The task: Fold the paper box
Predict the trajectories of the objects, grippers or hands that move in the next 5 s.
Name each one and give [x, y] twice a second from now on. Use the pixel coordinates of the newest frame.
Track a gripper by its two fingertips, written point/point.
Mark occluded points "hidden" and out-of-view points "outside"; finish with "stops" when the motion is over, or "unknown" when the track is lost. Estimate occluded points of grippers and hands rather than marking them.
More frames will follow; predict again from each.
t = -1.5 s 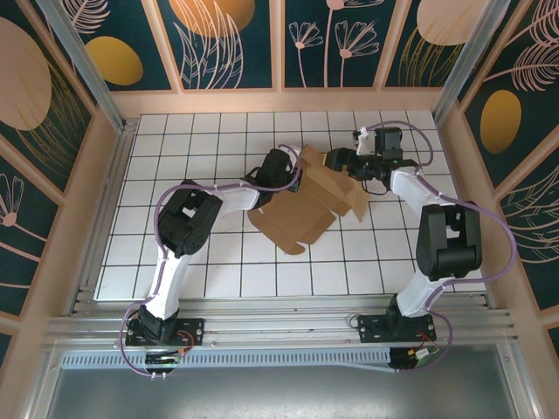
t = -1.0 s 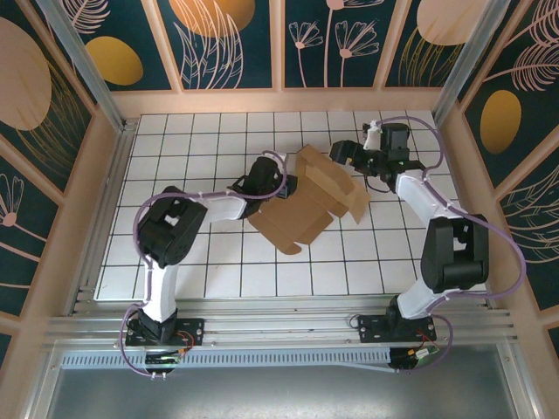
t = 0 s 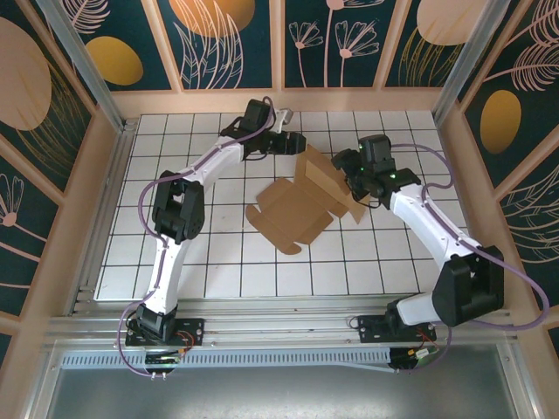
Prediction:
brown cardboard box: [307, 198] [311, 203] [315, 207] [318, 207] [320, 206] stops
robot's left gripper: [292, 146]/[305, 146] [297, 155]/[307, 153] [293, 168]/[304, 165] [284, 158]/[298, 155] [287, 147]/[302, 142] [292, 166]/[305, 161] [294, 169]/[305, 165] stops
robot's right gripper: [337, 163]/[349, 183] [337, 165]/[347, 183] [331, 158]/[342, 170] [330, 155]/[344, 164] [356, 149]/[371, 162] [356, 186]/[366, 199] [347, 190]/[357, 200] [345, 185]/[357, 195] [344, 185]/[354, 192] [338, 182]/[348, 186] [328, 184]/[336, 188]

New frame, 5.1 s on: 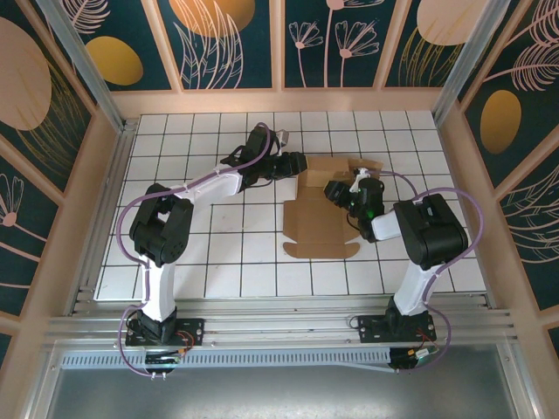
robot's right gripper: [328, 184]/[336, 188] [329, 182]/[338, 187] [356, 166]/[374, 168] [369, 173]/[389, 171] [364, 172]/[375, 170] [359, 175]/[363, 175] [358, 173]/[362, 175] [357, 173]/[360, 176] [343, 178]/[347, 181] [339, 189]/[349, 193] [340, 178]/[361, 180]

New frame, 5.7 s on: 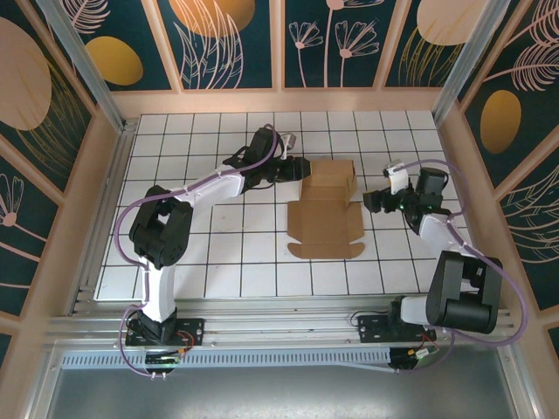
brown cardboard box: [327, 208] [327, 208] [328, 207] [330, 205] [332, 202] [332, 200] [330, 203] [337, 203] [371, 195] [348, 193] [334, 199]
robot's left gripper: [300, 172]/[310, 170] [300, 172]/[310, 170] [300, 172]/[310, 170] [299, 171]/[309, 170] [299, 171]/[309, 169] [298, 170]/[307, 168] [300, 172]/[309, 170] [297, 171]/[308, 170] [240, 133]/[260, 136] [214, 144]/[241, 148] [211, 149]/[238, 151]
robot's right gripper: [365, 193]/[386, 183] [344, 194]/[359, 183] [340, 182]/[353, 175] [336, 174]/[346, 169] [341, 167]/[343, 167] [340, 167]/[341, 167] [338, 176]/[346, 173] [345, 175]/[346, 175] [359, 155]/[359, 154] [312, 194]/[312, 193] [308, 204]/[305, 193]

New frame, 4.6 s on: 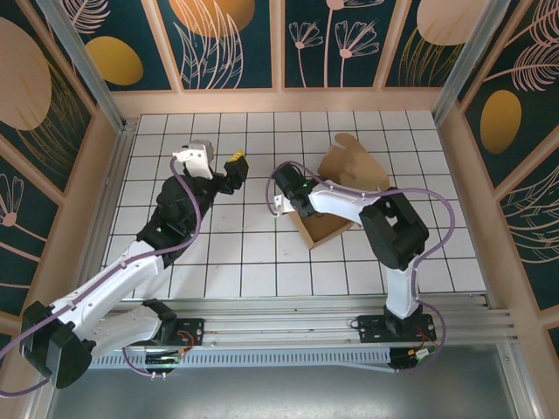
brown cardboard box: [341, 193] [332, 200] [332, 199] [332, 199] [334, 198] [308, 183] [297, 177] [297, 177] [297, 177] [295, 177] [287, 165]
robot's left gripper: [214, 148]/[240, 151] [212, 150]/[239, 152] [226, 140]/[253, 146] [266, 164]/[279, 193] [269, 183]/[276, 215] [250, 162]/[276, 180] [233, 161]/[262, 166] [236, 155]/[264, 160] [246, 159]/[267, 164] [259, 168]/[263, 168] [256, 155]/[257, 155]
robot's right gripper: [311, 198]/[310, 196] [307, 202]/[304, 190] [290, 171]/[306, 160] [323, 225]/[335, 240] [325, 234]/[334, 246] [328, 205]/[333, 205] [310, 186]/[324, 184] [334, 150]/[347, 148] [324, 157]/[331, 155] [327, 150]/[329, 149] [317, 149]/[319, 148]

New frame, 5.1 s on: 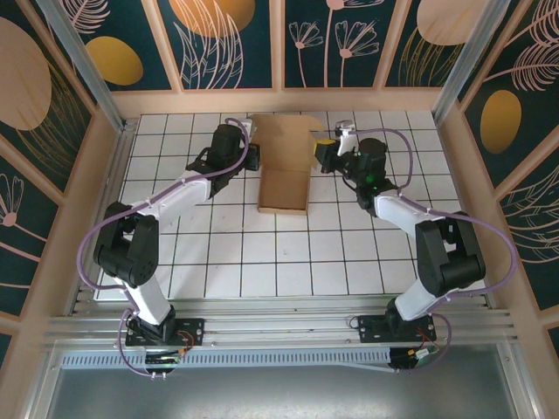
brown cardboard box: [285, 162] [281, 160] [281, 159] [283, 162] [285, 169] [285, 180] stops
robot's left gripper: [255, 148]/[256, 148] [254, 150]/[255, 150] [253, 155]/[255, 155] [254, 156]/[256, 156] [257, 161]/[260, 161] [262, 173]/[264, 173] [266, 169]/[268, 169] [270, 165]/[272, 165] [272, 173]/[275, 172] [265, 183]/[270, 182] [257, 190]/[263, 189]
robot's right gripper: [316, 143]/[317, 143] [310, 146]/[311, 146] [304, 142]/[304, 142] [305, 148]/[305, 148] [306, 156]/[306, 156] [307, 170]/[307, 170] [308, 170]/[309, 170] [310, 168]/[310, 168] [310, 170]/[311, 170] [311, 183]/[315, 183] [315, 180]/[323, 181]

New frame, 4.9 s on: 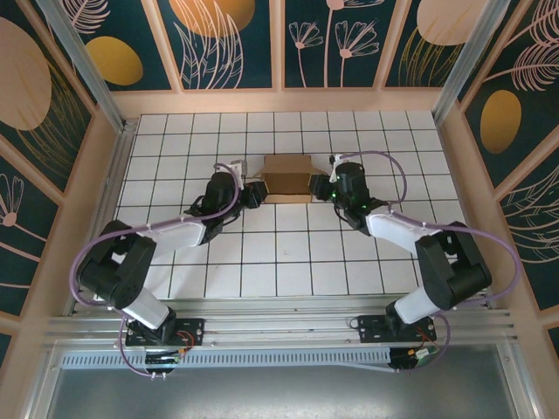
brown cardboard box: [288, 179] [288, 179] [287, 179] [287, 182] [287, 185] [287, 185] [286, 184] [289, 180] [293, 175] [297, 170] [296, 168]
robot's left gripper: [261, 186]/[266, 186] [241, 150]/[250, 146] [258, 165]/[269, 159] [263, 181]/[267, 179] [258, 189]/[263, 187] [254, 191]/[263, 187] [246, 186]/[258, 180] [251, 185]/[264, 175] [260, 182]/[271, 171] [274, 147]/[287, 133] [271, 146]/[289, 134]
robot's right gripper: [313, 179]/[320, 179] [341, 137]/[353, 142] [308, 164]/[320, 173] [311, 177]/[321, 184] [310, 185]/[320, 189] [309, 182]/[321, 188] [306, 179]/[315, 185] [311, 176]/[314, 179] [317, 179]/[320, 183] stops

